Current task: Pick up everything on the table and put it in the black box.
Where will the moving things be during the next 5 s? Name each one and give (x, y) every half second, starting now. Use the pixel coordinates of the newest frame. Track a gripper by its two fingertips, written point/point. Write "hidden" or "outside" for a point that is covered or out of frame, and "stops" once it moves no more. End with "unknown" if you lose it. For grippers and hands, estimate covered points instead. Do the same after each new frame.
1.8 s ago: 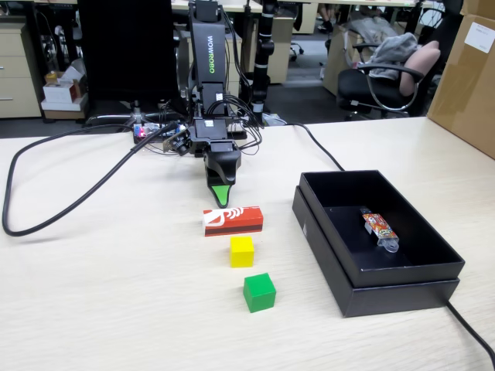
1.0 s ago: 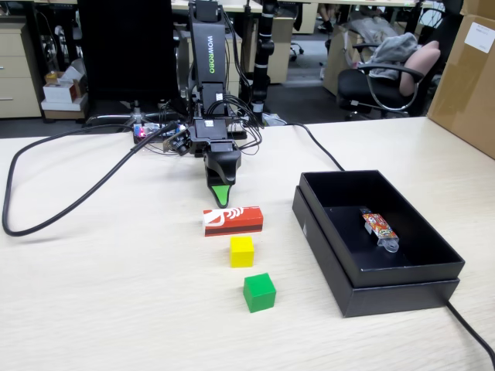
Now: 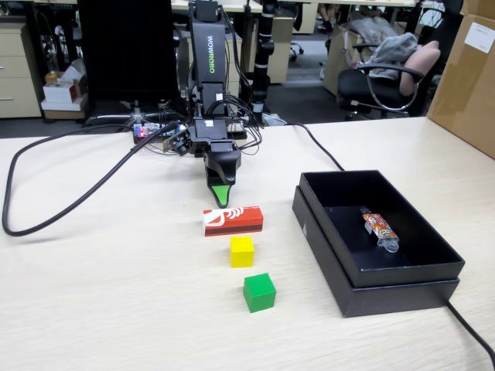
red and white carton: (233, 221) (233, 221) (233, 221) (233, 221) (233, 221) (233, 221) (233, 221) (276, 206) (319, 191) (362, 175) (345, 195)
black robot gripper: (223, 206)/(230, 183) (223, 206)/(230, 183) (223, 206)/(230, 186) (224, 203)/(234, 198) (231, 204)/(242, 214) (236, 209)/(245, 227) (235, 220)/(241, 235) (275, 204)/(287, 217) (315, 188)/(333, 199) (354, 172)/(379, 182) (338, 192)/(358, 204)

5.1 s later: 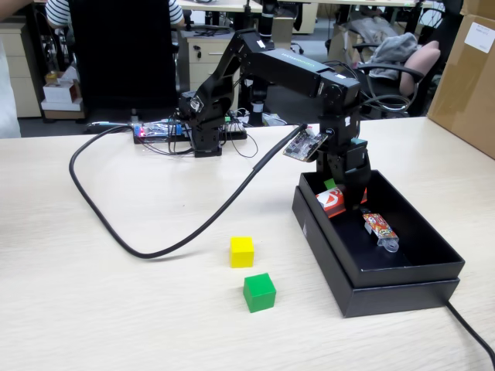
red and white carton: (342, 199) (342, 214) stops
yellow cube: (242, 252) (242, 252) (242, 252) (242, 252) (242, 252) (242, 252) (241, 247) (261, 209) (349, 162) (353, 190) (356, 202)
black robot gripper: (334, 196)/(353, 209) (333, 193)/(359, 202) (289, 190)/(309, 198) (258, 208)/(272, 218) (237, 236)/(246, 252) (237, 247)/(244, 267) (238, 247)/(243, 264) (258, 212)/(267, 226) (341, 169)/(365, 170) (346, 192)/(370, 188) (343, 196)/(380, 195)

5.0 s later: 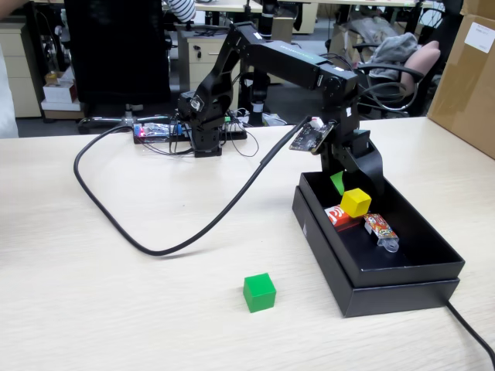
green cube: (259, 292) (259, 292) (259, 292) (259, 292) (259, 292) (271, 262) (285, 223) (309, 183) (324, 178) (337, 205) (356, 236)
black robot gripper: (343, 196)/(380, 195) (327, 172)/(359, 165) (264, 243)/(279, 257) (259, 264)/(274, 280) (255, 286)/(268, 304) (264, 261)/(279, 278) (278, 225)/(295, 239) (302, 186)/(322, 195) (318, 183)/(339, 187) (320, 189)/(344, 190) (321, 186)/(347, 183)

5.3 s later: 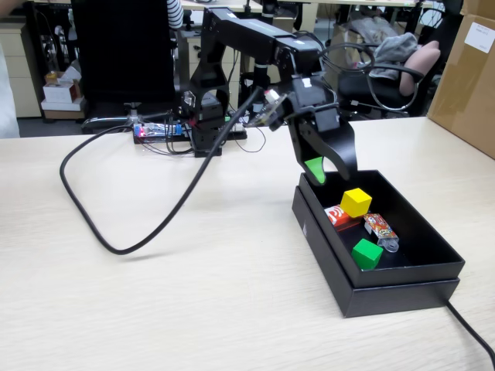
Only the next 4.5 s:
black robot gripper: (321, 185)/(349, 179) (283, 192)/(305, 183) (245, 200)/(262, 186) (228, 203)/(240, 184) (224, 202)/(233, 179) stops

